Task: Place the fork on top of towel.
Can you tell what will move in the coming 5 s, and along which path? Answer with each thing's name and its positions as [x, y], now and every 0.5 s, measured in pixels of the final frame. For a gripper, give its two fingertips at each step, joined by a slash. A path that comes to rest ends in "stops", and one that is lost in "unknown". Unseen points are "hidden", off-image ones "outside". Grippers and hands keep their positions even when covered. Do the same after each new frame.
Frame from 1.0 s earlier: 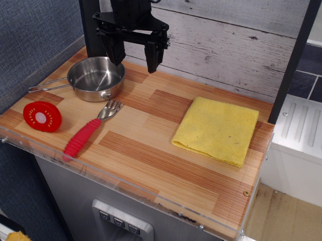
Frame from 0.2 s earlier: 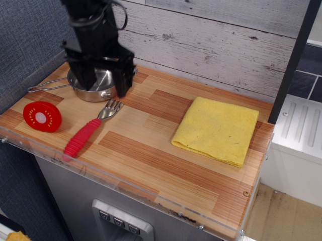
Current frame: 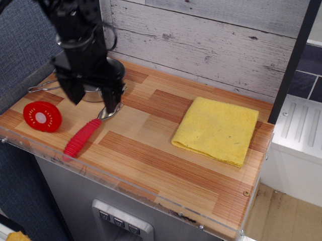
fork with red handle: [92, 129] [92, 129] [92, 129] [95, 129] [111, 129] [149, 125] [187, 121] [215, 119] [202, 126] stops
black robot gripper: [76, 104]/[111, 112] [74, 120]/[108, 128] [76, 128]/[109, 138] [87, 128]/[109, 136] [106, 126]/[121, 132] [144, 122]/[160, 127] [181, 118]/[199, 122] [208, 115]/[228, 118] [193, 116]/[218, 119] [179, 80]/[216, 85] [157, 44]/[195, 50]

